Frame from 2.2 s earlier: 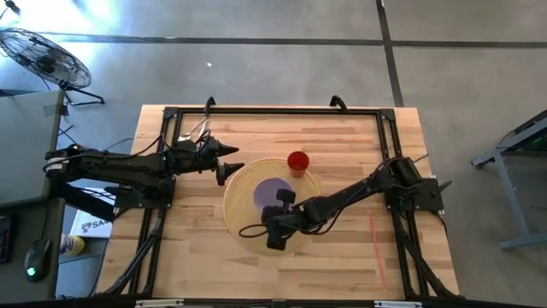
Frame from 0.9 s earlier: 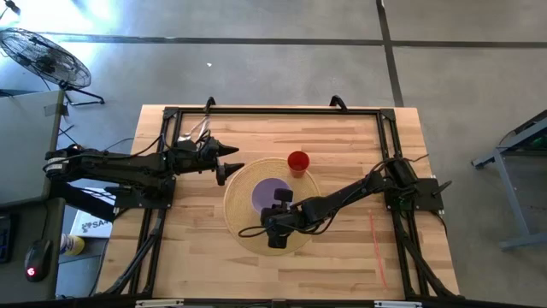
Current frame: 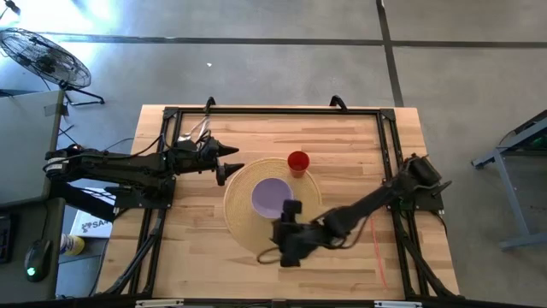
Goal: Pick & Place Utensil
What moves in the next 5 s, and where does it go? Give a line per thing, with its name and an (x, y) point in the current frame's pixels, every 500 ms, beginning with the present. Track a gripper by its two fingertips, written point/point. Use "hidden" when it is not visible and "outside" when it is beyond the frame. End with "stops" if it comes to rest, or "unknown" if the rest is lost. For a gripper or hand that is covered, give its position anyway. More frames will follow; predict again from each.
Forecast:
red straw: (378, 252) (378, 252) (378, 252) (378, 252) (378, 252) (378, 252) (378, 252) (377, 250) (370, 244) (337, 213) (311, 169)
robot's right gripper: (271, 239)/(271, 225) (314, 248)/(317, 236) (349, 245)/(354, 235) (365, 244)/(371, 234) (372, 238)/(380, 231) (369, 240)/(378, 235) (370, 238)/(375, 236) (371, 236)/(371, 235) (363, 231)/(363, 231) (333, 207)/(333, 207) (309, 159)/(309, 159)

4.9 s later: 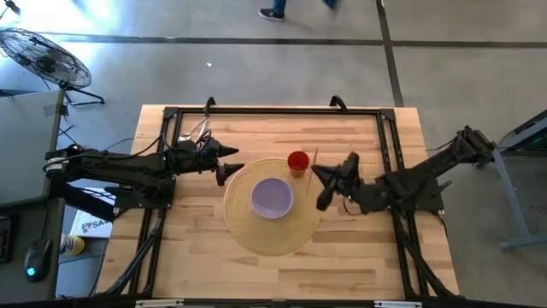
red straw: (312, 171) (307, 160) (303, 150) (302, 150) (299, 148) (291, 144) stops
robot's left gripper: (239, 151)/(244, 164) (239, 151)/(244, 164) (239, 151)/(244, 164) (239, 151)/(244, 164) (238, 153)/(243, 166) (237, 160)/(242, 171) (225, 145)/(236, 154) (196, 135)/(211, 139) (196, 135)/(210, 138) (195, 135)/(204, 136) (195, 135)/(204, 137)
robot's right gripper: (313, 167)/(313, 166) (303, 139)/(303, 139) (302, 144)/(302, 144) (300, 149)/(303, 145) (299, 145)/(306, 138) (303, 151)/(310, 143) (300, 150)/(305, 142) (297, 140)/(302, 133) (300, 128)/(305, 121) (302, 119)/(307, 112) (307, 109)/(312, 102)

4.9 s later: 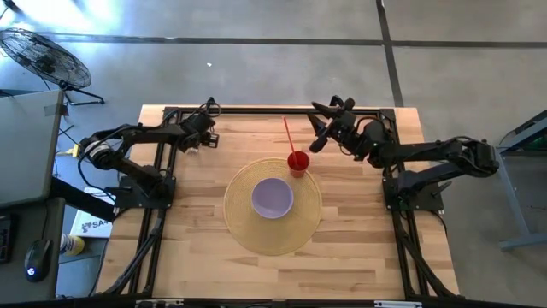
metal fork: (200, 135) (200, 135) (204, 137) (211, 139) (219, 142) (232, 152) (249, 167) (267, 182) (277, 186) (287, 189) (289, 191)
robot's left gripper: (194, 135)/(203, 136) (199, 138)/(205, 139) (203, 140)/(204, 141) (207, 143)/(208, 143) (218, 143)/(219, 143) (233, 147)/(233, 147) (248, 162)/(248, 163) (268, 179)/(268, 180) (284, 184)/(284, 185) (289, 190)/(289, 192) (288, 190)/(288, 191)
robot's right gripper: (306, 110)/(311, 104) (307, 108)/(312, 101) (302, 116)/(306, 110) (299, 126)/(302, 119) (299, 128)/(303, 120) (299, 128)/(303, 121) (298, 129)/(302, 121) (298, 130)/(302, 122) (304, 131)/(308, 123) (306, 141)/(308, 132) (313, 167)/(313, 159)

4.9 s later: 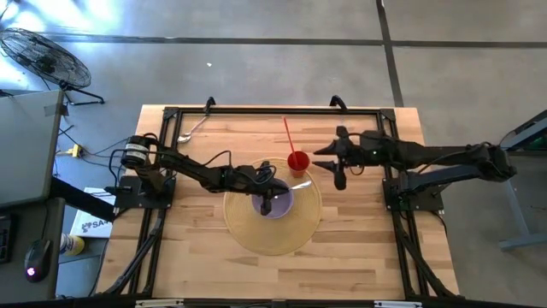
robot's left gripper: (288, 190)/(289, 191) (288, 191)/(289, 192) (287, 195)/(287, 197) (285, 196)/(285, 198) (284, 194)/(284, 196) (286, 197)/(287, 198) (285, 198)/(285, 199) (285, 198)/(285, 203) (286, 198)/(286, 205) (280, 192)/(280, 199) (255, 166)/(258, 173)

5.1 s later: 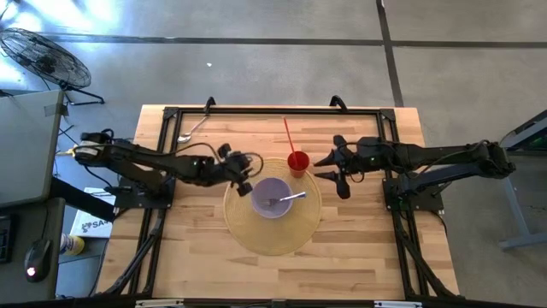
metal spoon: (193, 129) (193, 129) (193, 129) (193, 129) (193, 129) (193, 129) (195, 130) (197, 132) (199, 134) (206, 139) (217, 148)
robot's left gripper: (250, 161)/(253, 167) (229, 144)/(233, 148) (205, 126)/(211, 127) (198, 123)/(207, 125) (194, 120)/(202, 122) (195, 122)/(203, 124) (193, 123)/(200, 125) (194, 126)/(200, 129) (201, 128)/(202, 129) (209, 141)/(210, 142) (226, 150)/(227, 151)

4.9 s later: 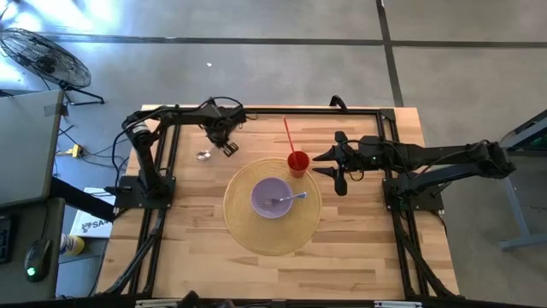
metal spoon: (215, 146) (226, 153) (230, 155) (231, 155) (231, 155) (230, 154) (244, 167) (263, 182) (275, 191) (278, 191) (280, 191)
robot's left gripper: (219, 145)/(220, 146) (231, 153)/(232, 154) (236, 152)/(238, 155) (233, 153)/(236, 158) (233, 155)/(236, 159) (232, 155)/(233, 155) (239, 157)/(239, 157) (263, 176)/(263, 176) (281, 189)/(281, 190) stops

